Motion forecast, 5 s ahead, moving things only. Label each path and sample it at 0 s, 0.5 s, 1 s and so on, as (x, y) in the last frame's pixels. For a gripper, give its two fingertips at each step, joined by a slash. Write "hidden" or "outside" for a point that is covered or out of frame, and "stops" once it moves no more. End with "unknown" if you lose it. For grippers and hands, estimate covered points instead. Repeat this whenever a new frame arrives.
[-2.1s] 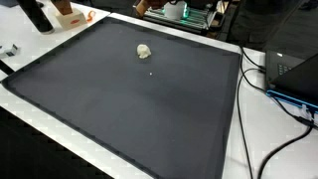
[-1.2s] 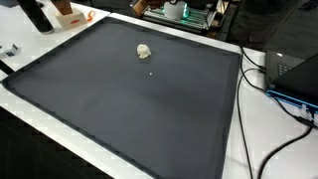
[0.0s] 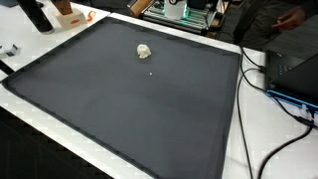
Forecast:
wooden roller: (138, 3) (138, 3) (138, 3) (135, 9) (132, 15) (129, 21) (129, 25) (129, 28) (128, 31) (127, 32) (125, 33)
gripper: outside outside outside outside outside (113, 5)/(119, 3) (116, 11)/(120, 8) (116, 15)/(119, 11) (117, 19)/(119, 15) (117, 20)/(117, 17) (115, 20)/(114, 18)

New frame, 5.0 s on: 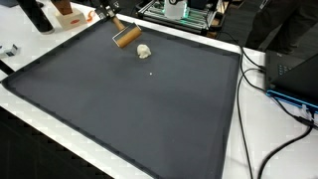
wooden roller: (125, 33) (124, 33) (125, 32) (128, 31) (132, 32) (136, 32) (137, 35) (134, 39) (131, 41) stops
gripper: (115, 20)/(114, 18) (113, 18)/(111, 17) (113, 13)/(111, 15) (117, 9)/(118, 14) (125, 7)/(130, 15) (132, 10)/(139, 20) (136, 16)/(143, 27) (138, 21)/(145, 33) (139, 25)/(144, 37) (139, 26)/(144, 38) (136, 25)/(142, 37)

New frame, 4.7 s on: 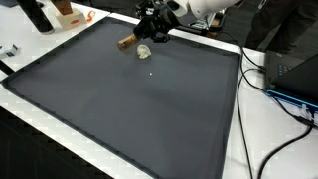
wooden roller: (130, 41) (127, 40) (123, 36) (123, 27) (125, 15) (124, 7) (123, 4) (125, 7) (133, 24) (139, 38) (141, 42)
gripper: (138, 26)/(143, 37) (134, 24)/(140, 36) (127, 17)/(135, 30) (120, 3)/(130, 15) outside outside outside outside (122, 2)/(136, 3) (129, 18)/(142, 18) (131, 23)/(143, 22)

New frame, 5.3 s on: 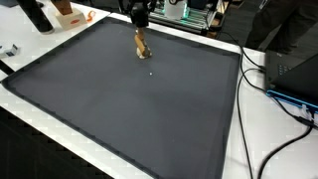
wooden roller: (142, 43) (144, 45) (145, 46) (146, 47) (146, 47) (142, 48) (136, 48) (132, 49) (129, 46) (128, 31) (128, 17)
gripper: (133, 25)/(145, 24) (136, 28)/(146, 26) (138, 30)/(148, 28) (142, 32)/(152, 29) (140, 32)/(150, 29) (134, 31)/(145, 30) (127, 30)/(139, 31) (125, 31)/(136, 32) (121, 26)/(133, 28) (113, 0)/(127, 4) outside

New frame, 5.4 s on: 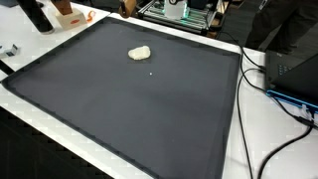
wooden roller: (128, 5) (128, 7) (142, 17) (155, 27) (159, 31) (158, 33) (157, 34) (158, 37) (158, 39) (157, 41) (156, 41)
gripper: outside outside outside (137, 6)/outside (142, 16)/(152, 8) (141, 19)/(150, 12) (140, 21)/(148, 14) (141, 25)/(148, 19) (141, 28)/(147, 21) stops

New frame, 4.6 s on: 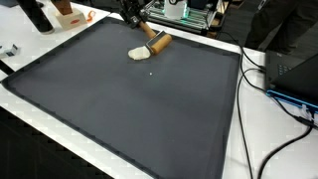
wooden roller: (157, 41) (155, 42) (152, 42) (149, 37) (145, 31) (142, 24) (141, 22) (139, 23) (137, 24) (136, 25) (134, 26)
gripper: (141, 29)/(147, 23) (141, 28)/(146, 22) (137, 26)/(141, 24) (136, 18)/(141, 18) (133, 9)/(138, 10) outside/(136, 3) outside/(137, 0) outside/(136, 5) outside/(136, 8) (131, 0)/(134, 11) (131, 5)/(134, 16)

